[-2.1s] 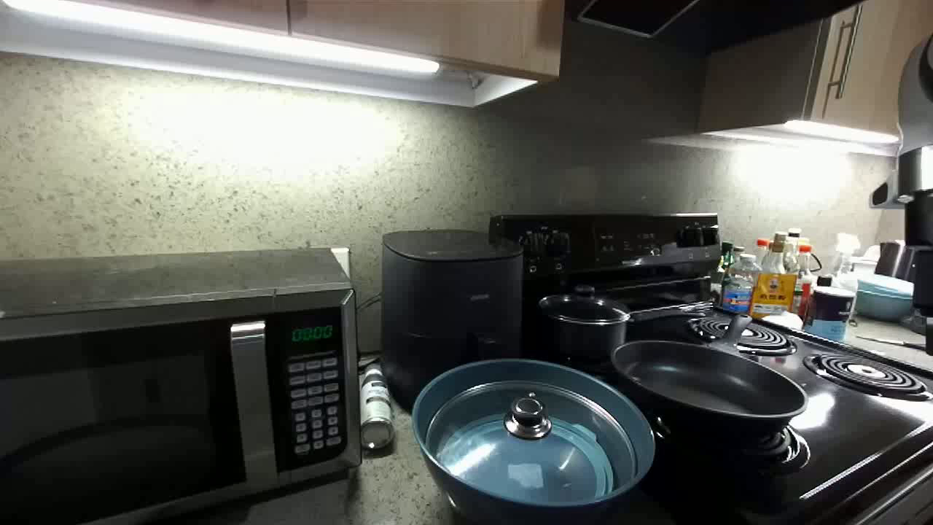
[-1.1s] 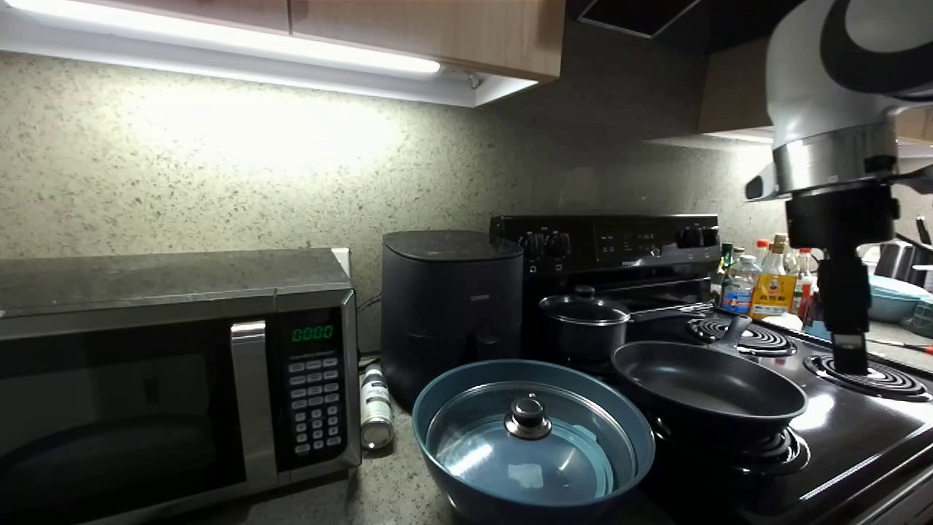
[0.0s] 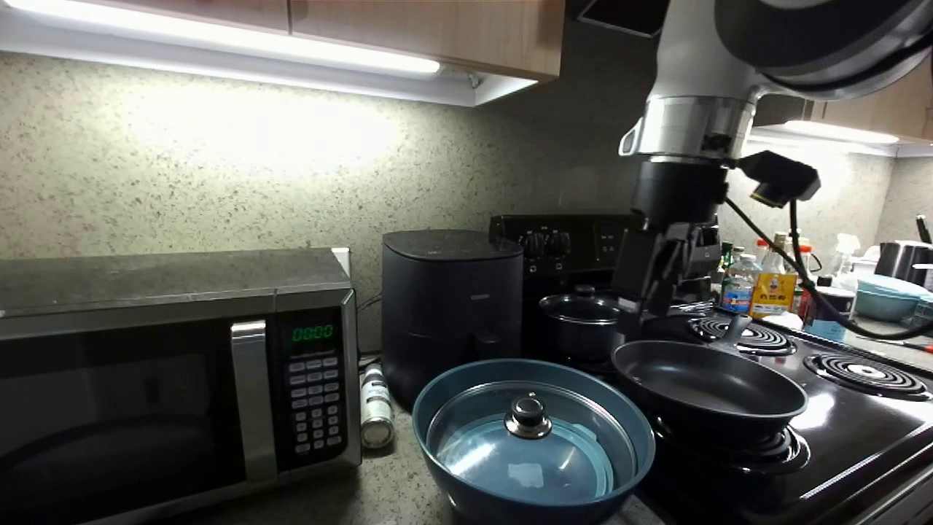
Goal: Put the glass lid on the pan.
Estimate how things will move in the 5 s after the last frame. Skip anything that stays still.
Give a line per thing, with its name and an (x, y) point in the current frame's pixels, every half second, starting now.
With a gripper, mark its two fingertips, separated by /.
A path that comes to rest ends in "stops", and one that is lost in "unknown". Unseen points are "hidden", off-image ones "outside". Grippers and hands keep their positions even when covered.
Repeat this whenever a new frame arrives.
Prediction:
glass lid with metal knob: (531, 440) (531, 440) (531, 440) (531, 440) (531, 440) (531, 440) (531, 440) (531, 440) (533, 442) (541, 440) (547, 421)
gripper: (657, 316)/(627, 333) (616, 307)/(575, 319) (590, 323)/(540, 332) (578, 335)/(529, 348) (578, 378)/(528, 399) (570, 402)/(523, 432) (567, 412)/(521, 443) (554, 408)/(510, 438) (543, 409)/(510, 429) (549, 408)/(523, 421) (559, 401)/(532, 414)

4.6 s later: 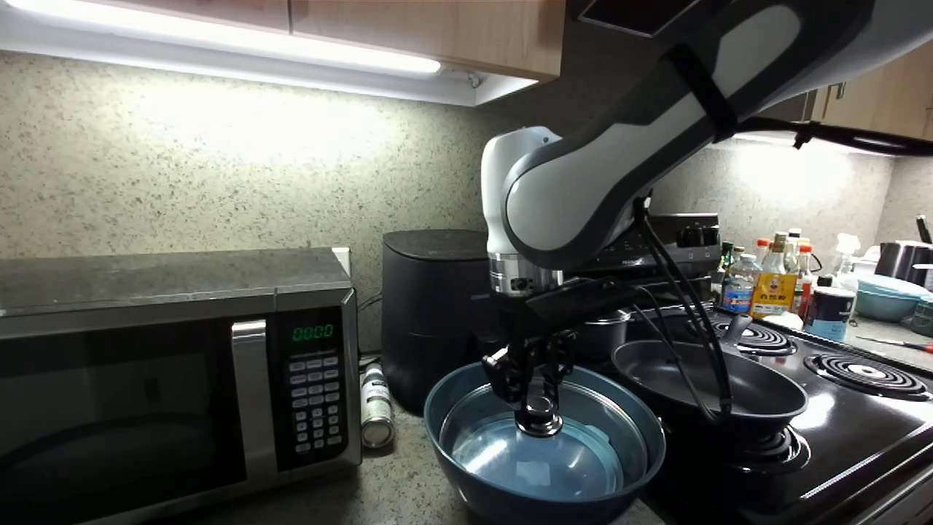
glass lid with metal knob: (542, 439) (549, 416) (566, 405) (601, 412) (650, 413) (658, 400) (680, 386) (702, 373) (720, 365) (720, 372) (716, 382)
gripper: (551, 408)/(524, 421) (559, 390)/(532, 403) (563, 356)/(535, 368) (606, 371)/(577, 380) (661, 382)/(627, 384) (663, 364)/(630, 366) (679, 329)/(644, 329) (693, 341)/(657, 339) (739, 339)/(702, 331) (731, 354)/(696, 346) (727, 360)/(693, 352)

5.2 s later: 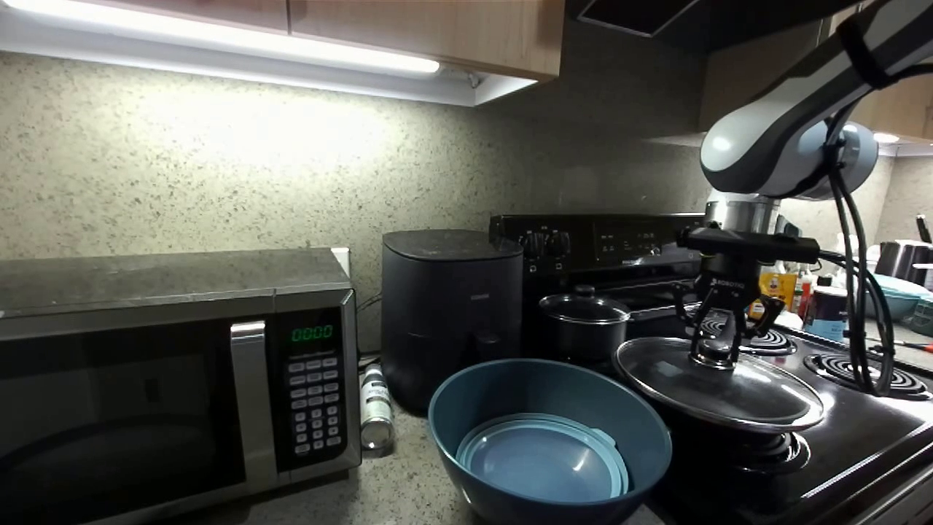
glass lid with metal knob: (719, 384) (736, 382) (737, 368) (728, 365) (721, 367) (719, 373) (720, 381) (715, 366) (720, 347) (702, 344) (693, 351)
gripper: (731, 361)/(696, 353) (747, 360)/(710, 353) (748, 345)/(711, 338) (741, 342)/(705, 334) (730, 345)/(696, 337) (732, 355)/(698, 348) (732, 358)/(698, 351) (727, 343)/(693, 336) (732, 328)/(697, 322) (714, 324)/(682, 317) (701, 335)/(671, 329)

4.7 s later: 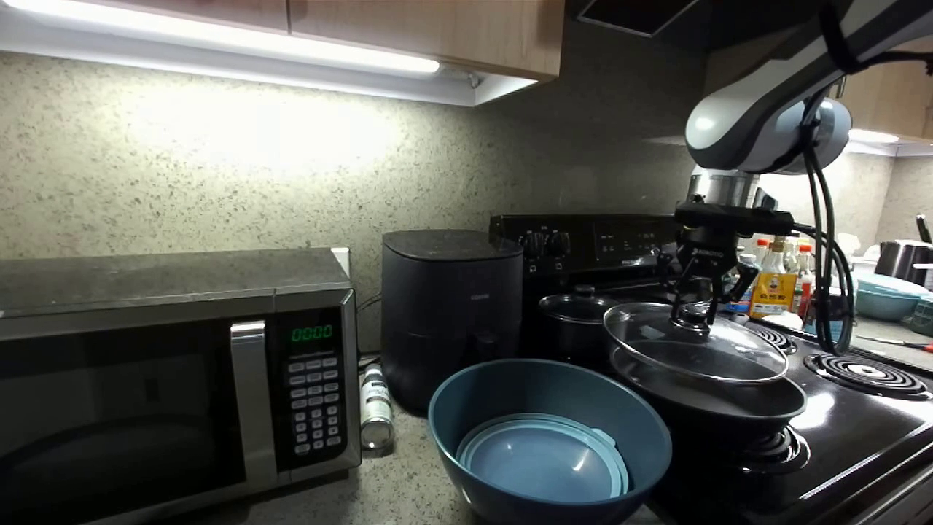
glass lid with metal knob: (695, 343) (692, 354) (688, 366) (703, 377) (725, 382) (717, 371) (720, 372) (734, 384) (739, 390) (732, 388) (729, 386)
black frying pan: (709, 386) (709, 386) (709, 386) (710, 387) (723, 394) (723, 394) (722, 394) (731, 401) (735, 405) (729, 401) (727, 400)
gripper: (708, 324)/(676, 317) (701, 344)/(671, 337) (699, 348)/(668, 341) (713, 356)/(680, 349) (737, 362)/(703, 354) (728, 351)/(695, 341) (729, 349)/(697, 338) (744, 363)/(710, 352) (751, 370)/(715, 361) (741, 365)/(705, 358) (740, 365)/(680, 354)

